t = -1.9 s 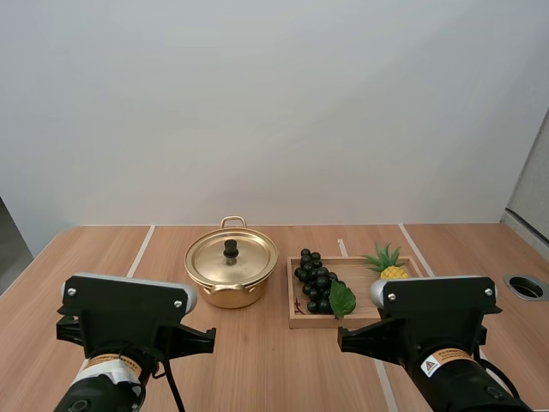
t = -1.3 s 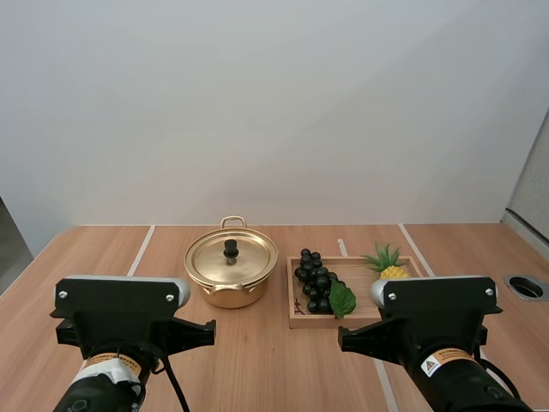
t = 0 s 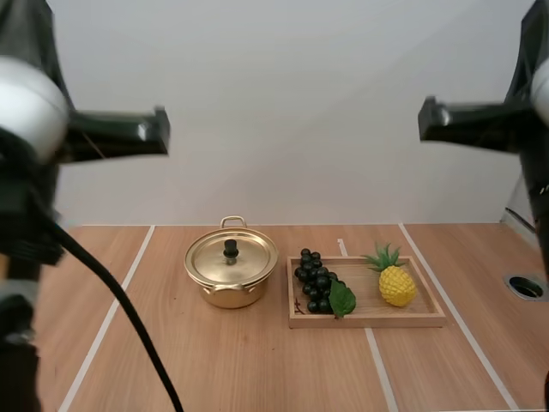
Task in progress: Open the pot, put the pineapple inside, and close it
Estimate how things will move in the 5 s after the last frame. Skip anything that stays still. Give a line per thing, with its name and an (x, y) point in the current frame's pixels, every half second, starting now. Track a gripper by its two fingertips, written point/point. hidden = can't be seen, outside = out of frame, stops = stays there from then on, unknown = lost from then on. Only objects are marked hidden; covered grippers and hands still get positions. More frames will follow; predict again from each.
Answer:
robot's left gripper: outside outside outside (165, 89)/(165, 89) (206, 159)/(206, 159) (210, 222)/(210, 222) (220, 221)/(252, 227) (225, 230)/(256, 237) (221, 241)/(251, 248) (220, 240)/(249, 248) (221, 246)/(250, 254)
robot's right gripper: (539, 9)/(540, 9) outside outside (442, 128)/(442, 128) (422, 195)/(422, 195) (419, 225)/(420, 225) (419, 224)/(419, 224) (419, 225)/(420, 225) (419, 225)/(420, 225) (415, 225)/(415, 225) (414, 226)/(414, 226)

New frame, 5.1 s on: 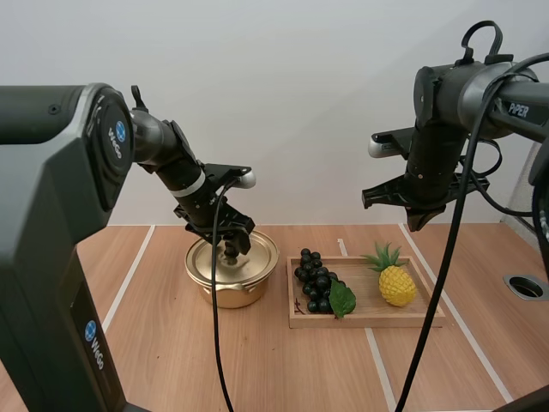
gold pot lid with black knob: (232, 257) (232, 257) (230, 219) (221, 181) (214, 177) (214, 178) (214, 179) (214, 180) (213, 177) stops
robot's left gripper: (222, 246)/(249, 254) (230, 248)/(243, 251) (229, 206)/(241, 209) (218, 161)/(231, 167) (212, 158)/(226, 165) (212, 162)/(226, 168) (213, 166)/(226, 172) (210, 158)/(225, 164) stops
robot's right gripper: (414, 226)/(414, 226) (414, 226)/(414, 226) (422, 244)/(422, 244) (431, 244)/(431, 244) (430, 241)/(430, 241) (411, 239)/(445, 232) (385, 240)/(428, 235) (374, 273)/(414, 270) (372, 284)/(412, 280) (374, 293)/(413, 289) (374, 295)/(413, 290)

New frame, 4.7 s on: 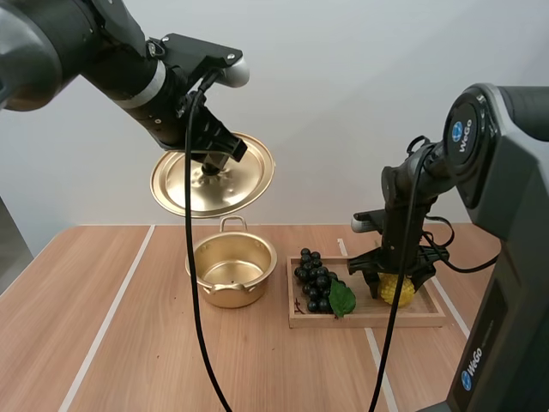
gold pot lid with black knob: (213, 175) (212, 172) (211, 169) (205, 137) hidden hidden hidden hidden hidden hidden hidden
yellow toy pineapple: (393, 278) (393, 278) (394, 277) (398, 228) (383, 169) (335, 148) (263, 187) (231, 236) (226, 256) (231, 260) (238, 269)
robot's left gripper: (209, 155)/(224, 162) (209, 155)/(224, 162) (209, 154)/(224, 161) (200, 119)/(217, 127) outside outside outside outside outside outside outside
robot's right gripper: (374, 295)/(413, 290) (374, 295)/(413, 290) (377, 294)/(411, 290) (383, 249)/(418, 244) (383, 157)/(422, 152) (319, 158)/(354, 154) (243, 211)/(272, 200) (217, 262)/(243, 247) (215, 282)/(239, 267) (221, 278)/(245, 260) (220, 278)/(246, 259)

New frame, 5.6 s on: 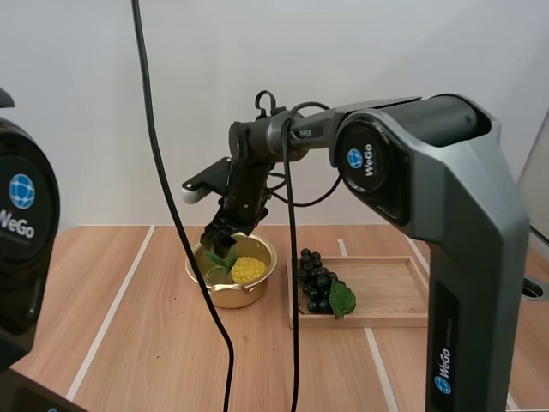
gold pot lid with black knob: hidden hidden hidden hidden (202, 88) (213, 156) (219, 208) (222, 227) (223, 240) (225, 253) (228, 255)
robot's left gripper: outside outside outside outside (187, 41)/(204, 45) (211, 146)/(225, 148) (217, 197)/(230, 199) (218, 215)/(230, 217) (222, 236)/(233, 239) (228, 242)/(240, 245) (234, 244)/(248, 248)
robot's right gripper: (221, 255)/(246, 234) (246, 163)/(278, 140) (373, 101)/(420, 86) (419, 98)/(421, 98) (408, 112)/(408, 112) (399, 168)/(399, 168) (397, 174)/(397, 174) stops

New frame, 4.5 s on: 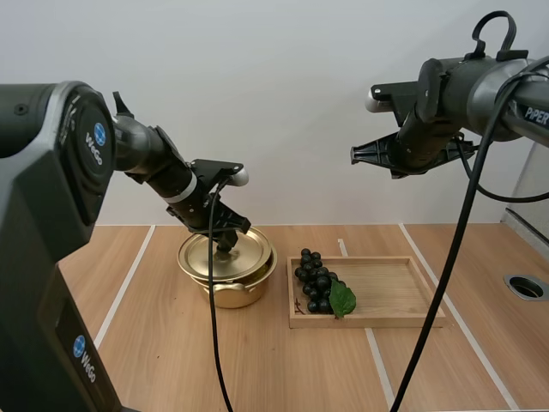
robot's left gripper: (228, 242)/(240, 245) (234, 244)/(248, 248) (226, 243)/(246, 250) (221, 229)/(251, 240) (213, 167)/(245, 180) outside outside outside (80, 148)/(80, 148) (128, 248)/(128, 248) (144, 280)/(144, 280)
robot's right gripper: (397, 173)/(397, 173) (397, 173)/(397, 173) (397, 173)/(397, 173) (397, 173)/(397, 173) (397, 173)/(397, 173) (404, 158)/(404, 158) (457, 50)/(457, 50) outside (429, 144)/(429, 144) (414, 216)/(414, 216) (412, 262)/(412, 262)

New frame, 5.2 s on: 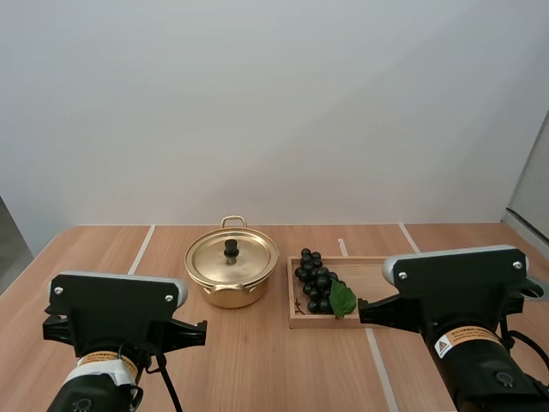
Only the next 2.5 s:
robot's right gripper: (415, 271)/(415, 271) (410, 312)/(410, 312) stops

